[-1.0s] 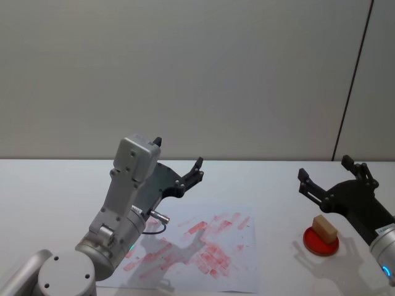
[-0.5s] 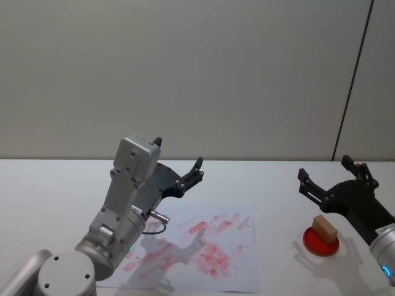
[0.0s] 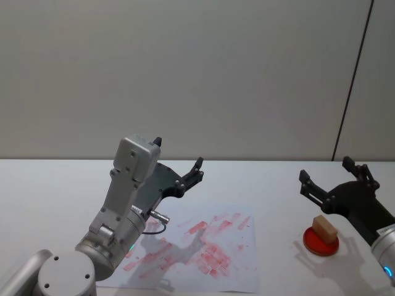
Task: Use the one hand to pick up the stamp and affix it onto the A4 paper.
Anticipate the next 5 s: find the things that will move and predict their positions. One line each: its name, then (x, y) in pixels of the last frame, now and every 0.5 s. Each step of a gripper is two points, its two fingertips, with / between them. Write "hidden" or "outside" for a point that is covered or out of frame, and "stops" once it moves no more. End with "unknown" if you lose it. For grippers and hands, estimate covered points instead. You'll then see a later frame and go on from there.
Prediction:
wooden block stamp: (325, 229) (325, 229) (325, 229) (325, 229) (325, 229) (326, 228) (322, 221) (296, 206) (269, 207) (249, 216) (242, 225)
robot's right gripper: (304, 175)/(345, 162) (312, 196)/(349, 183) (312, 214)/(346, 201) (308, 222)/(340, 208) (308, 227)/(336, 215) (317, 227)/(330, 221) (319, 222)/(327, 219) (295, 203)/(302, 199) (261, 205)/(267, 200) (243, 216)/(249, 210) (236, 226)/(243, 221)

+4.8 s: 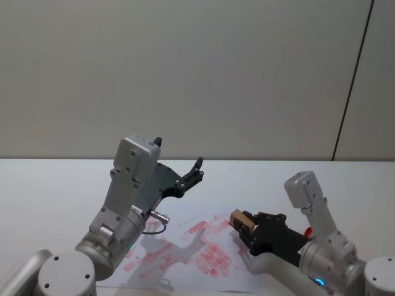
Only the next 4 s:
wooden block stamp: (242, 223) (241, 230) (240, 235) (244, 224) (265, 198) (300, 197) (317, 211) (319, 219) (321, 227)
robot's right gripper: (237, 222)/(244, 217) (237, 233)/(243, 227) (235, 236)/(241, 231) (236, 229)/(242, 223) (260, 198)/(267, 193) (296, 197)/(303, 192) (312, 209)/(320, 205) (318, 219)/(325, 215) (316, 226)/(324, 222)

